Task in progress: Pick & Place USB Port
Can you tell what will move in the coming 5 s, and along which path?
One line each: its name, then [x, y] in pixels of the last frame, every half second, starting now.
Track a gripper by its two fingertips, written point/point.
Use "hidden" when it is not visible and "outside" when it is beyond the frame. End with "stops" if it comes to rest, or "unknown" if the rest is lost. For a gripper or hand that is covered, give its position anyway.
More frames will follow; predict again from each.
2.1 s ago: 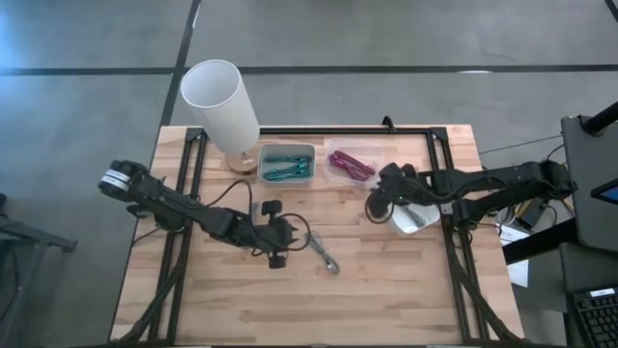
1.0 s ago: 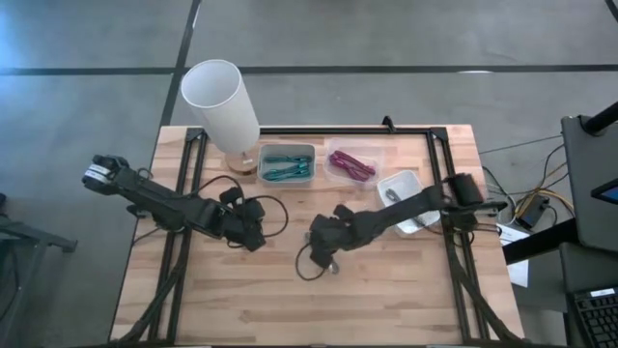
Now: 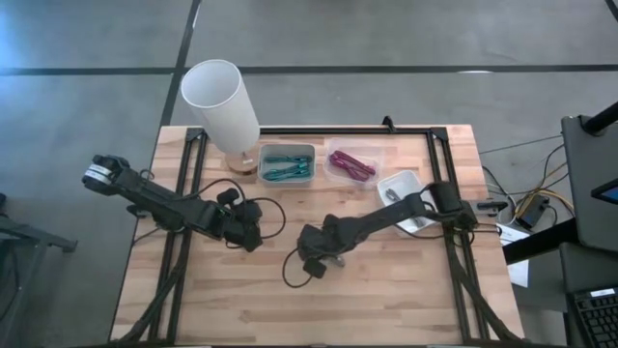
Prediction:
gray coiled USB cable: [326, 249] [340, 238] hidden [402, 202] [404, 205] [405, 208] stops
robot's right gripper: [316, 248]/[316, 248] [335, 230]/[336, 230] [362, 205]/[362, 205] [390, 191]/[390, 191] [397, 192]/[397, 192] [398, 195]/[398, 195] [393, 198]/[398, 194] [381, 190]/[387, 184] [365, 186]/[371, 181] [363, 191]/[368, 186] [359, 190]/[364, 185]

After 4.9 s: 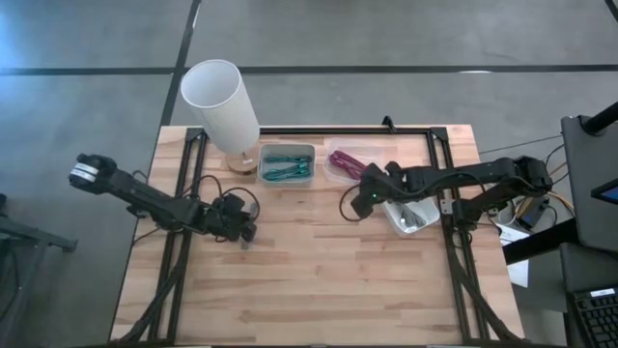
gray coiled USB cable: [250, 226] [250, 226] [252, 223] [263, 219] [278, 215] [294, 210] [294, 210] [294, 211] [301, 211] [309, 211] [318, 211]
robot's left gripper: [251, 215]/[256, 219] [252, 214]/[257, 217] [251, 215]/[255, 217] [271, 213]/[271, 213] [290, 205]/[290, 205] [298, 202]/[298, 202] [298, 202]/[298, 202] [298, 205]/[298, 205] [298, 208]/[298, 208] [298, 211]/[298, 211] [294, 209]/[296, 217]
robot's right gripper: [360, 191]/[365, 185] [358, 189]/[363, 184] [358, 188]/[362, 184] [346, 194]/[349, 189] [322, 211]/[324, 205] [301, 217]/[302, 211] [285, 223]/[286, 213] [286, 223]/[287, 214] [285, 220]/[286, 213] [286, 218]/[286, 217] [306, 214]/[307, 213]

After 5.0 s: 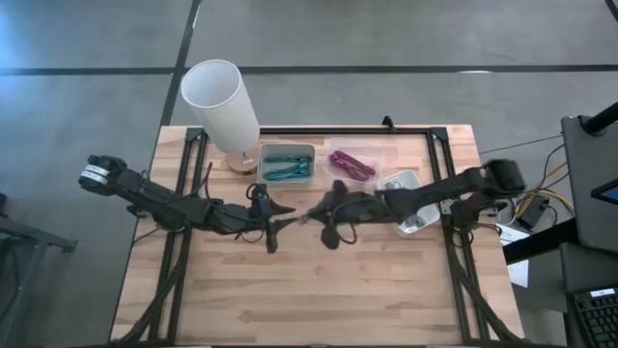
gray coiled USB cable: [318, 211] [362, 208] [406, 206] [402, 208] [399, 208] stops
robot's left gripper: [294, 209]/[296, 217] [293, 204]/[295, 211] [293, 204]/[295, 211] [293, 204]/[295, 211] [293, 204]/[295, 211] [293, 204]/[295, 211] [293, 204]/[295, 211] [279, 195]/[281, 201] [262, 194]/[263, 198] [250, 190]/[251, 194] [245, 193]/[245, 197]
robot's right gripper: [306, 214]/[307, 213] [376, 198]/[377, 197] [408, 193]/[410, 193] [411, 200]/[412, 199] [409, 207]/[410, 206] [407, 211]/[411, 207] [400, 209]/[406, 204] [381, 201]/[383, 194] [381, 207]/[381, 201] [391, 207]/[390, 201] [393, 209]/[392, 204]

